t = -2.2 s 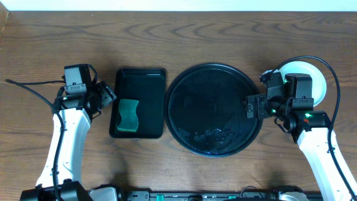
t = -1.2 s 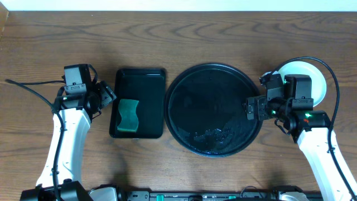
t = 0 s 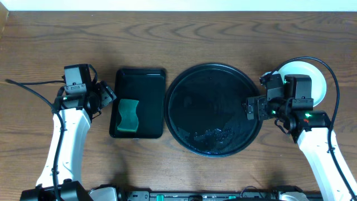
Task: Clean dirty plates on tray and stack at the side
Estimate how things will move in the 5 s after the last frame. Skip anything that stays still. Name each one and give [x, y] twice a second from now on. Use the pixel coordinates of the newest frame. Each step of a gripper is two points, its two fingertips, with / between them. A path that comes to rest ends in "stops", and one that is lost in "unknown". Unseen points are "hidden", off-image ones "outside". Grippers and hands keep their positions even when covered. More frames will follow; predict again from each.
robot's right gripper: [242, 103]/[267, 98] [242, 103]/[267, 98] [242, 103]/[267, 98] [247, 91]/[275, 84] [272, 89]/[314, 79] [270, 109]/[309, 101] [268, 110]/[305, 104] [258, 114]/[290, 108] [263, 114]/[293, 114] stops

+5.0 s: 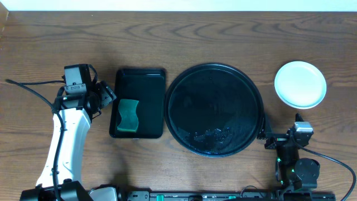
robot's left gripper: [88, 105]/[107, 92] [88, 105]/[107, 92] [88, 105]/[107, 92] [83, 100]/[102, 86] [69, 96]/[92, 81] [63, 104]/[87, 89] [63, 132]/[86, 118] [58, 127]/[79, 116] [59, 113]/[75, 107] [73, 111]/[86, 105] [79, 112]/[92, 105]

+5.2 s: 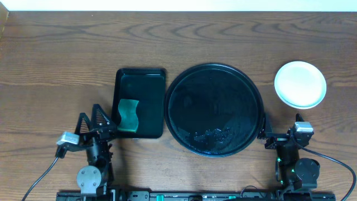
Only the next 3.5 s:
robot's left gripper: [83, 114]/[96, 105] [90, 121]/[104, 110] [93, 119]/[113, 111] [98, 116]/[122, 113] stops

